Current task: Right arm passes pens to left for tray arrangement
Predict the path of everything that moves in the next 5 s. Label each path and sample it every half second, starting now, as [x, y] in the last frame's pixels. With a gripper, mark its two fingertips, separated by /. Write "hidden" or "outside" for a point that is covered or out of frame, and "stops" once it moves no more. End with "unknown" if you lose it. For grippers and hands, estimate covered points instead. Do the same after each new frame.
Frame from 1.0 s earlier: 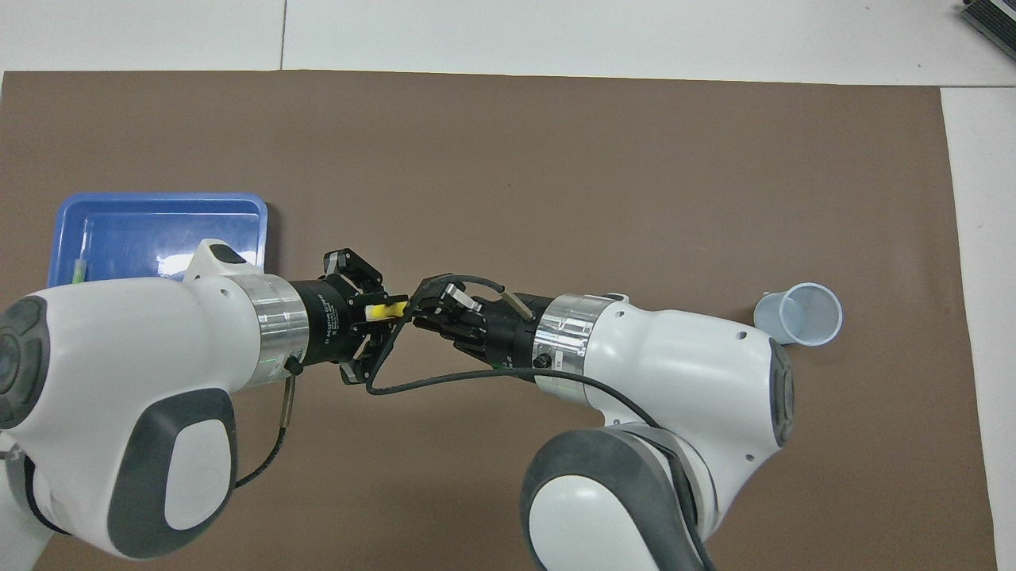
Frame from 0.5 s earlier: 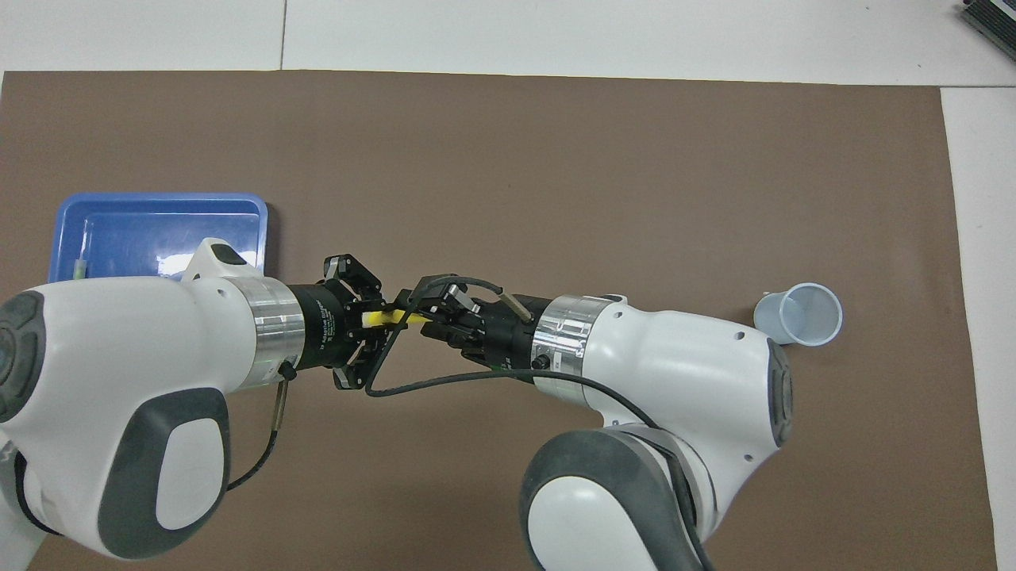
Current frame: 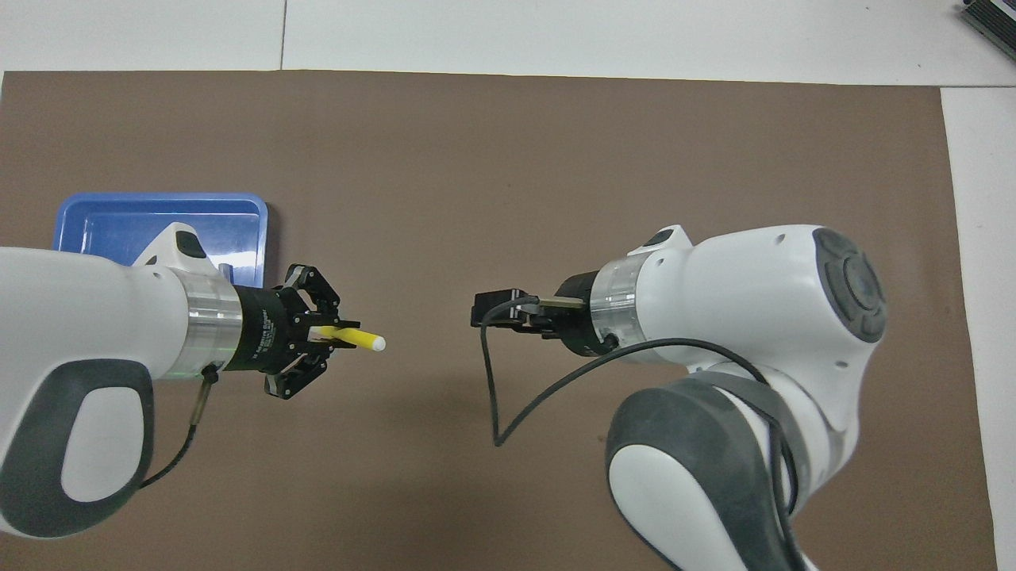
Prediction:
yellow pen: [348, 336] [257, 359] [174, 368] [147, 359] [144, 338] [149, 330] [166, 315] [163, 308] stops
robot's left gripper: [348, 324]/[346, 339] [269, 348]/[260, 360] [184, 359]/[171, 365] [158, 357]/[145, 360] [155, 334]/[142, 336] [160, 326]/[148, 328] [178, 310]/[166, 312] [172, 302]/[161, 304] [176, 301]/[151, 303] [188, 299]/[138, 302] [174, 278]/[111, 281]
robot's right gripper: [548, 329]/[483, 320] [690, 306]/[625, 327] [779, 288]/[707, 315] [798, 259]/[729, 285] [805, 282]/[734, 310] [803, 279]/[733, 307] [809, 279]/[738, 306] [809, 280]/[739, 306] [845, 279]/[771, 304] [897, 268]/[818, 287] [936, 269]/[856, 282]

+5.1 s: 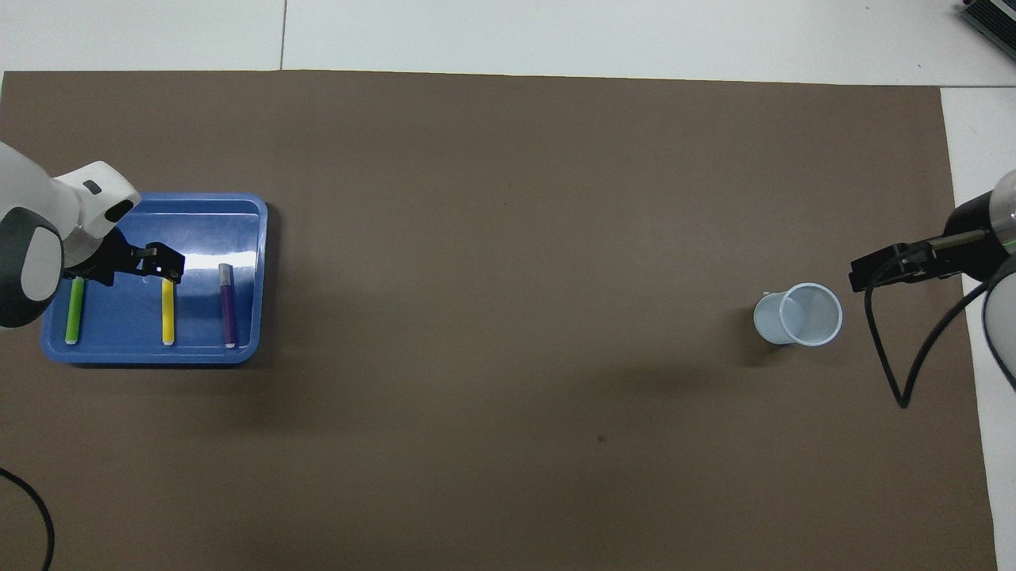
robot's left gripper: [173, 275]/[109, 277] [170, 243]/[99, 245] [169, 245]/[90, 244] [140, 267]/[52, 266] [128, 269]/[43, 278] [116, 265]/[33, 279] [112, 261]/[29, 276] [111, 261]/[29, 276] [111, 257]/[28, 272] [108, 254]/[25, 269] [102, 242]/[19, 257]

